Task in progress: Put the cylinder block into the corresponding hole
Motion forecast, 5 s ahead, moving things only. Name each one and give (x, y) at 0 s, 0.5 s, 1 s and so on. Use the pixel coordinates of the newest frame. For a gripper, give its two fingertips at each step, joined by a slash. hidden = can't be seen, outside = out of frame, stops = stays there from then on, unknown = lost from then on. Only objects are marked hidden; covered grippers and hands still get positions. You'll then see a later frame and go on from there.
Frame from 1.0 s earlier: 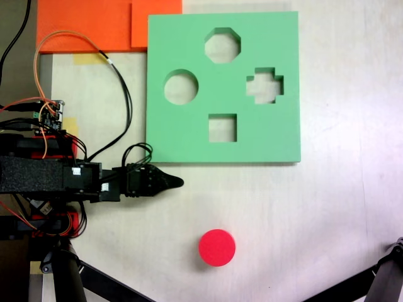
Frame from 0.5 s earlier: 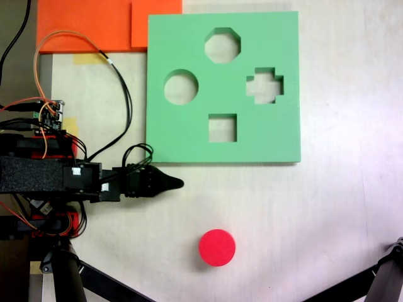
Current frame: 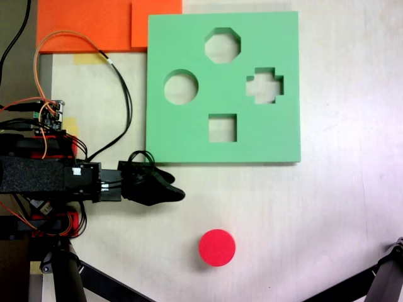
red cylinder block: (217, 248) (217, 248) (217, 248) (217, 248) (218, 247) (221, 245) (218, 242) (218, 187) (209, 101) (188, 79) (181, 76)
gripper: (188, 193)/(178, 179) (172, 226)/(181, 192) (177, 259)/(194, 205) (207, 274)/(223, 221) (216, 281)/(233, 229) (226, 269)/(237, 236) (220, 270)/(231, 236) (231, 217)/(234, 179) (224, 100)/(205, 72) (210, 84)/(186, 65) (204, 86)/(179, 68)

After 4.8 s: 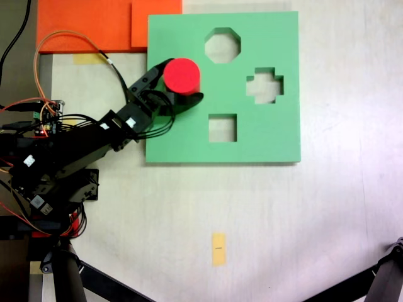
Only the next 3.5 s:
gripper: (205, 85)/(181, 66) (202, 82)/(177, 65) (202, 82)/(176, 67) (204, 82)/(175, 63) (190, 94)/(156, 66) (211, 146)/(205, 144) (187, 183)/(173, 184) (184, 186)/(166, 186)

